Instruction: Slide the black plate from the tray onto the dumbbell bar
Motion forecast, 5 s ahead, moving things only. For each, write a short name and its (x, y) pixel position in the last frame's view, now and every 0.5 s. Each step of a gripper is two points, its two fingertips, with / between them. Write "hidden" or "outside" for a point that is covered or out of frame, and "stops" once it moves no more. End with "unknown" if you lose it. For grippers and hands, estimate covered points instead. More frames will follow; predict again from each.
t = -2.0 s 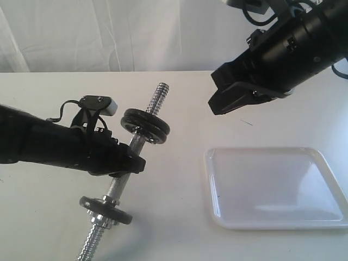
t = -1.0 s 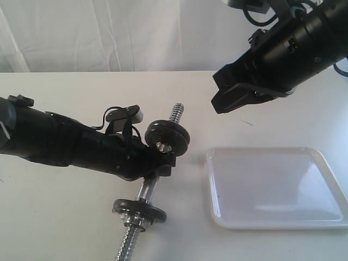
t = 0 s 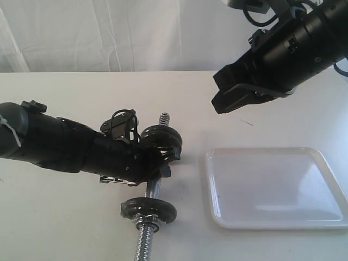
dumbbell bar with black plates: (154, 182) (155, 182) (156, 182) (156, 182) (173, 181) (204, 181) (217, 182) (210, 182) (194, 181) (175, 181) (171, 181)
black weight plate: (162, 140) (163, 141) (163, 141) (162, 141) (177, 140) (203, 140) (212, 140) (206, 140) (193, 139) (177, 139) (175, 139)
white plastic tray: (276, 188) (276, 188) (276, 188) (276, 188) (276, 188) (286, 190) (296, 192) stops
robot's left gripper: (157, 175)/(171, 168) (159, 176)/(174, 169) (159, 176)/(173, 169) (159, 176)/(173, 169) (164, 170)/(180, 161) (169, 166)/(185, 158) (170, 166)/(183, 160) (165, 140)/(167, 139) (122, 157)/(124, 157) (144, 204)/(146, 204) (145, 203)/(147, 203)
robot's right gripper: (214, 108)/(214, 108) (214, 108)/(214, 108) (214, 108)/(214, 108) (214, 108)/(214, 108) (214, 109)/(214, 109) (214, 109)/(214, 109) (245, 116)/(245, 116) (248, 106)/(248, 106) (266, 73)/(266, 73) (290, 92)/(290, 92) (308, 95)/(308, 95)

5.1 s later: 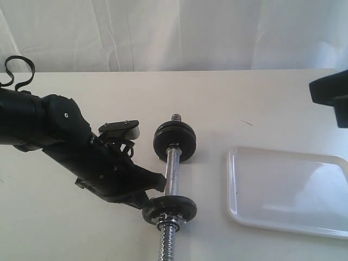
robot's left gripper: (145, 203)/(147, 203) (137, 172)/(139, 172) (44, 102)/(46, 102) (3, 101)/(6, 102) outside outside outside outside outside outside outside
robot's right gripper: (308, 95)/(308, 95) (324, 98)/(324, 98) outside stops

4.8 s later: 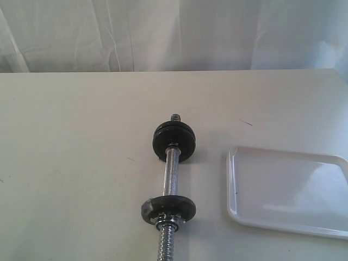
robot's right gripper: outside outside outside outside outside outside outside outside outside (342, 207)/(342, 207) (341, 218)/(341, 218)

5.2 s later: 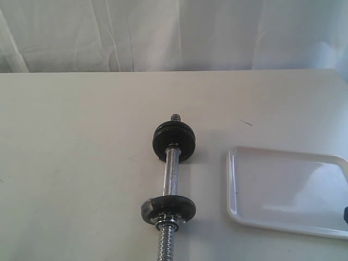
robot's right gripper: (341, 218)/(341, 218) outside outside outside outside outside outside stops

